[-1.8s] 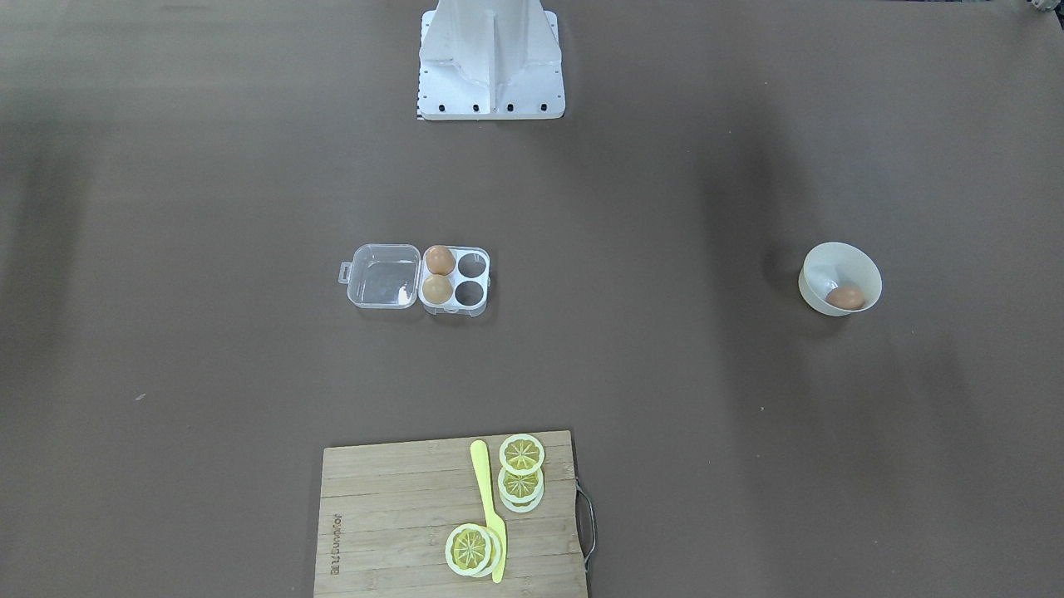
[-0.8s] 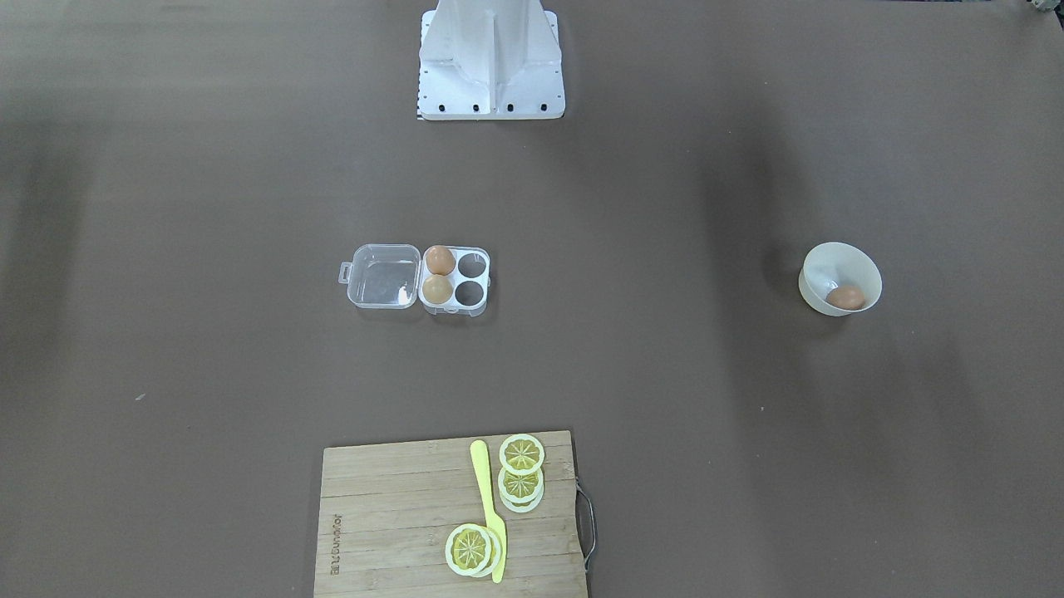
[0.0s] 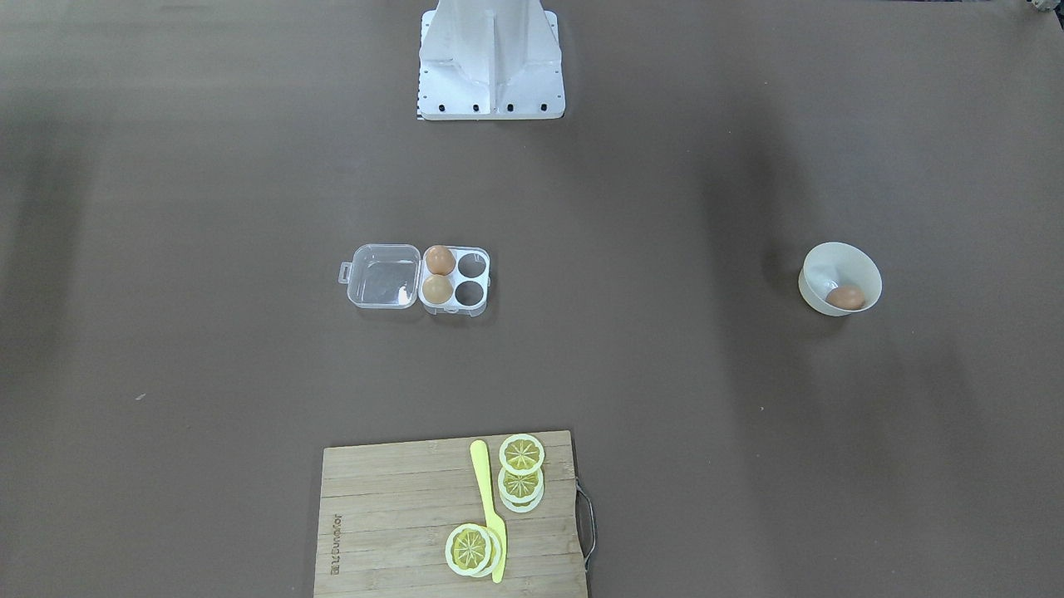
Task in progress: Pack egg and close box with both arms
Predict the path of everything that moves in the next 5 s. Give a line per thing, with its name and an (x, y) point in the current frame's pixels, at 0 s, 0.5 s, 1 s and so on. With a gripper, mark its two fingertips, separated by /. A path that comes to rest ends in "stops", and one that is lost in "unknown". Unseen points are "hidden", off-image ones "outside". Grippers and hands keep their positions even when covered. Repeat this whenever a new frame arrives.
robot's left gripper: outside outside outside outside outside outside outside/(1001, 260) (967, 292)/(910, 288) (913, 289)/(860, 284) (886, 286)/(835, 283) (876, 285)/(827, 283)

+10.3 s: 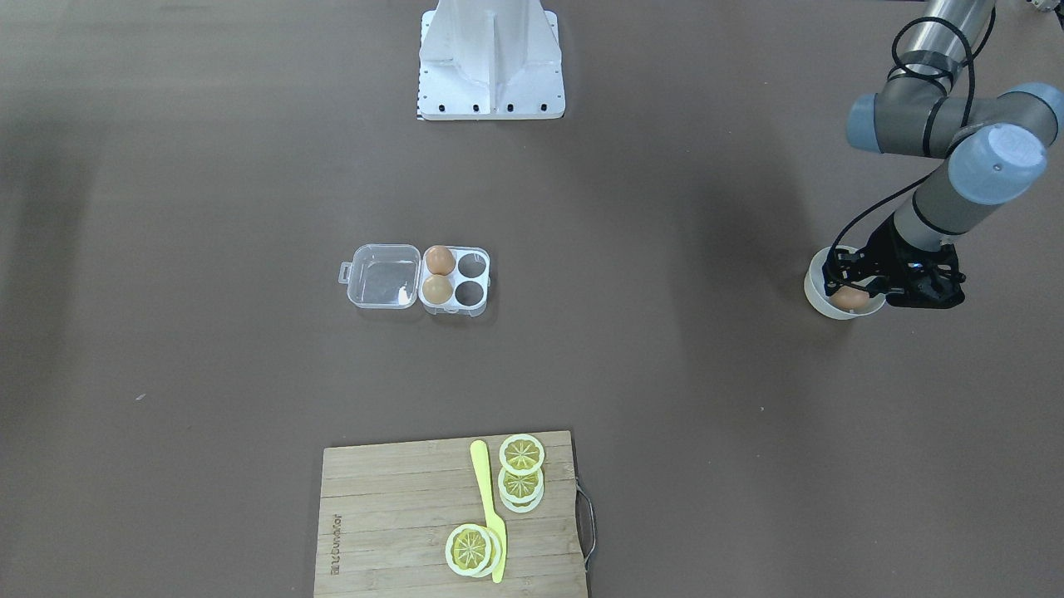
brown egg: (849, 297) (844, 280) (839, 263) (778, 255) (662, 256) (546, 257) (501, 258) (471, 259) stops
robot's left gripper: (864, 293)/(827, 291) (868, 270)/(830, 267) (863, 251)/(825, 248) (795, 271)/(759, 273) (637, 270)/(603, 272) (525, 245)/(493, 245) (482, 251)/(452, 249) (480, 262)/(451, 259) (480, 260)/(450, 257) (480, 255)/(446, 251) (492, 235)/(452, 229)

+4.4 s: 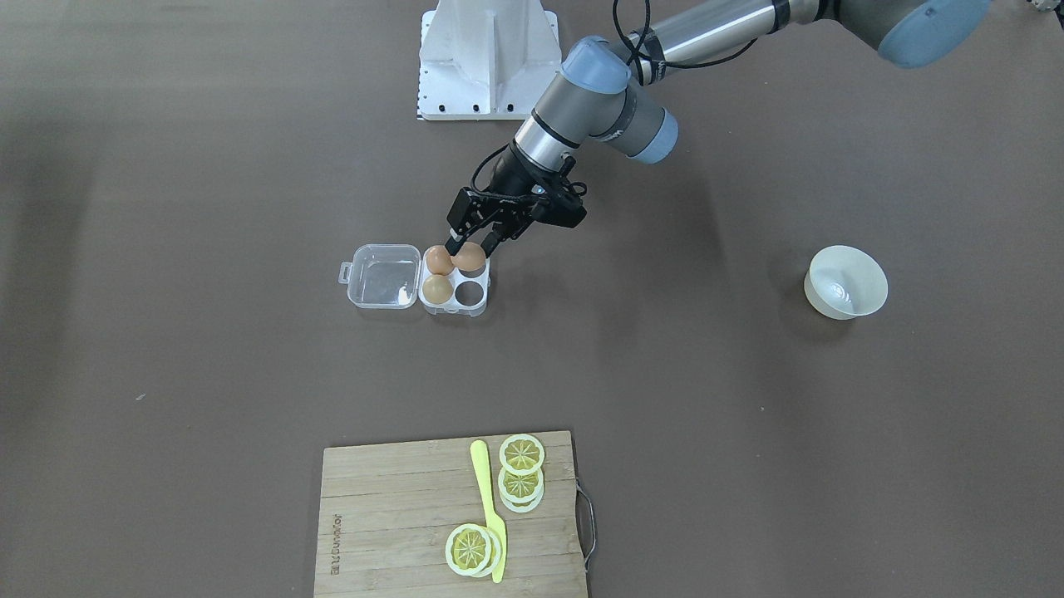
robot's left gripper: (478, 257)/(448, 254) (491, 237)/(450, 231) (506, 245)/(466, 241) (514, 262)/(479, 261) (495, 266)/(495, 266) stops
robot's right gripper: outside outside outside outside outside (106, 177)/(48, 190) (239, 199)/(187, 208) (295, 230)/(255, 246) (314, 230)/(282, 248) (316, 239)/(292, 257) (322, 240)/(301, 257)

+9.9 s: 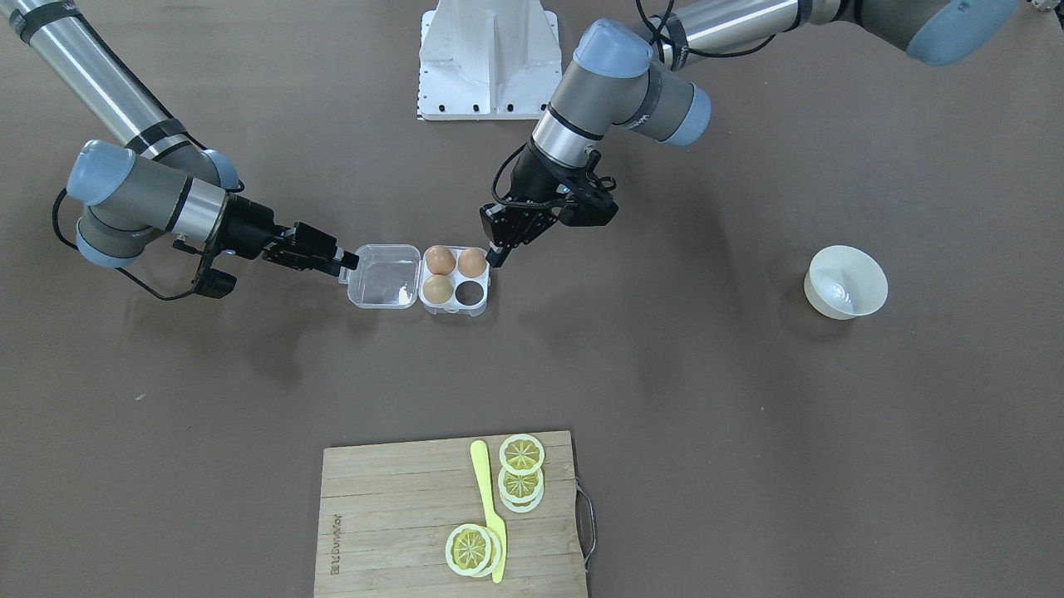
robot's left gripper: (492, 268)/(492, 268) (492, 268)/(492, 268) (492, 268)/(492, 268) (492, 268)/(492, 268) (492, 268)/(492, 268) (492, 266)/(492, 266) (491, 263)/(491, 263) (493, 264)/(493, 264) (500, 275)/(500, 275) (506, 292)/(506, 292) (499, 305)/(499, 305)

